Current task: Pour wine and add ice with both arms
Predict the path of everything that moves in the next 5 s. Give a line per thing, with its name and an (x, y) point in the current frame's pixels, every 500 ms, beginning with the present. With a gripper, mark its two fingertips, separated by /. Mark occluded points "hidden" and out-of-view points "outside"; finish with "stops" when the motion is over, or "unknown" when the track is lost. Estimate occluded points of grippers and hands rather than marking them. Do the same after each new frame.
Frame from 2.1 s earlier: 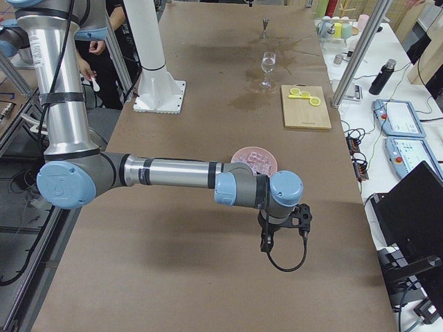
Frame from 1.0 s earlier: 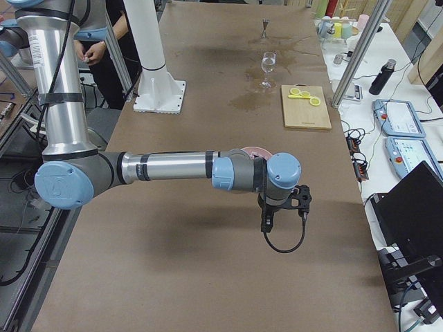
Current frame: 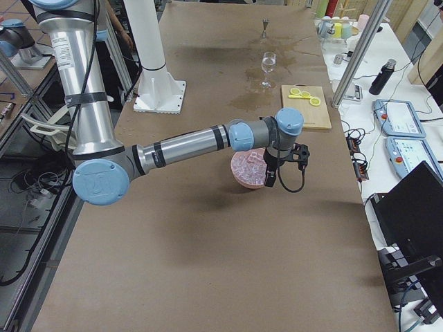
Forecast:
clear ice cube: (255, 176) (255, 176) (255, 176) (255, 176) (255, 176) (255, 175) (257, 173) (261, 171) (266, 170) (270, 169) (274, 169)
robot's left gripper: outside/(255, 3) (261, 7)/(262, 13) (262, 15)/(262, 21) (260, 19)/(261, 26) (259, 23)/(260, 30) (259, 28)/(259, 35) (259, 28)/(260, 34) (264, 26)/(265, 32) stops
robot's right gripper: (268, 164)/(266, 184) (267, 155)/(266, 170) (264, 155)/(263, 169) (259, 159)/(259, 172) (254, 167)/(254, 178) (253, 168)/(253, 177) (254, 168)/(254, 173) (254, 167)/(254, 171) (262, 164)/(262, 169) (270, 163)/(270, 168) (276, 161)/(276, 166)

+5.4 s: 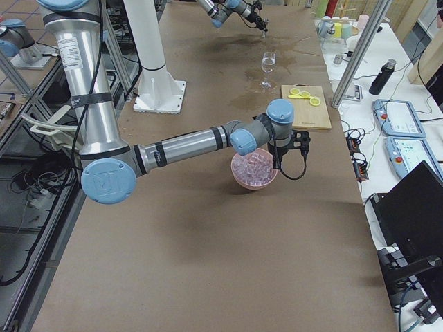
steel jigger: (265, 28) (266, 27) (267, 26) (271, 23) (274, 20) (275, 18) (277, 15) hidden hidden hidden hidden
clear ice cube: (277, 169) (282, 162) (287, 155) (290, 142) (292, 132) (294, 127) (296, 122) (294, 109) (291, 96) (288, 83) (283, 77)
robot's left gripper: (266, 27)/(267, 32) (267, 28)/(268, 31) (269, 29)/(270, 31) (273, 28)/(273, 30) (277, 21)/(277, 23) (277, 9)/(277, 11) (279, 17)/(279, 20) (279, 30)/(279, 33) (270, 34)/(270, 37) (269, 36)/(269, 40) (270, 38)/(270, 42)
robot's right gripper: (277, 163)/(277, 168) (281, 160)/(281, 165) (287, 150)/(287, 155) (291, 140)/(291, 146) (291, 124)/(291, 129) (292, 126)/(294, 130) (294, 117)/(295, 122) (294, 101)/(295, 105) (290, 90)/(291, 94) (287, 78)/(288, 82) (283, 72)/(284, 76)

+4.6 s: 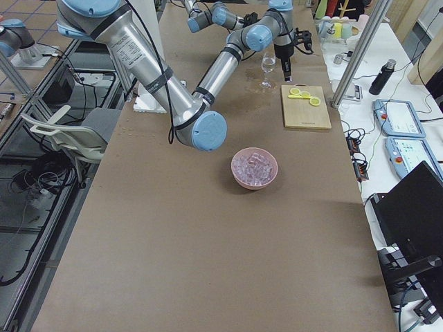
clear ice cube: (288, 81) (282, 76) (277, 72) (274, 69) (272, 67) stops
robot's right gripper: (286, 77)/(287, 81) (283, 72)/(283, 75) (276, 69)/(277, 72) (272, 64)/(272, 68) (274, 62)/(274, 65) stops

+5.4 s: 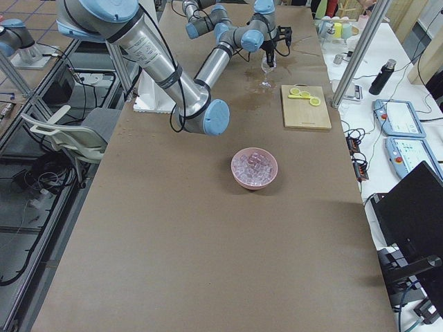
steel jigger: hidden hidden hidden hidden hidden (283, 5) (278, 5) (273, 5) (272, 8) (271, 12) hidden
clear ice cube: (271, 67) (272, 70) (272, 72) (273, 67) (274, 60) (273, 54) (270, 54) (267, 53) (268, 55) (270, 57) (270, 62)
robot's left gripper: (270, 39)/(269, 42) (271, 34)/(269, 38) (273, 30)/(272, 34) (279, 24)/(278, 28) (288, 10)/(287, 13) (288, 6)/(288, 9) (278, 6)/(278, 8) (273, 9)/(273, 11) (271, 14)/(272, 16) (272, 17)/(272, 19) (270, 22)/(270, 24)
robot's right gripper: (272, 63)/(272, 67) (272, 68)/(272, 72) (272, 70)/(272, 73) (274, 69)/(274, 73) (275, 59)/(275, 63) (272, 52)/(272, 56) (266, 51)/(266, 55) (266, 51)/(265, 54) (269, 51)/(269, 54) (272, 52)/(272, 57) (275, 44)/(275, 57)

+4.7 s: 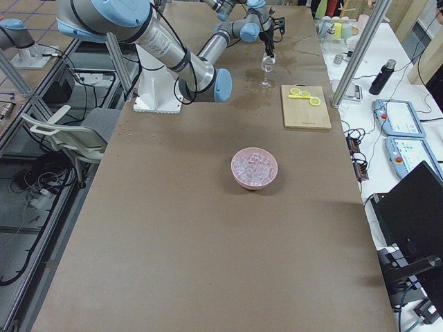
steel jigger: (271, 13) hidden (269, 20) (268, 21) (267, 21) (265, 21) (264, 22) (264, 24) (263, 25) stops
robot's left gripper: (271, 19)/(271, 21) (269, 24)/(270, 26) (271, 24)/(271, 26) (272, 21)/(273, 22) (269, 25)/(269, 26) (268, 23)/(269, 25) (268, 23)/(268, 24) (267, 26)/(267, 27) (266, 27)/(266, 29) stops
robot's right gripper: (273, 50)/(273, 58) (280, 45)/(280, 58) (298, 70)/(300, 84) (316, 97)/(320, 113) (325, 126)/(331, 144) (324, 161)/(331, 183) (307, 196)/(314, 221) (292, 218)/(299, 245) (287, 232)/(291, 261) (282, 242)/(285, 272) (283, 239)/(285, 269)

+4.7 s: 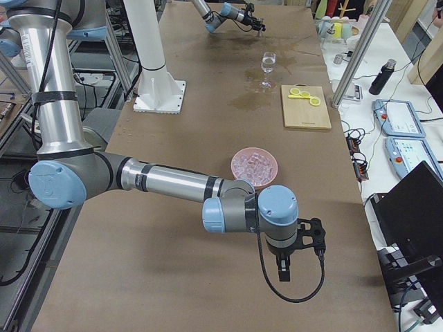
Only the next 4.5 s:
robot's left gripper: (265, 28)/(265, 31) (263, 25)/(263, 31) (259, 23)/(259, 29) (255, 19)/(255, 25) (254, 15)/(254, 21) (259, 6)/(258, 14) outside/(265, 0) outside stops
robot's right gripper: (282, 244)/(285, 274) (284, 235)/(285, 264) (285, 219)/(286, 245) (279, 210)/(278, 234) (268, 213)/(267, 235) (269, 213)/(269, 235) (274, 209)/(275, 231) (278, 207)/(279, 230) stops

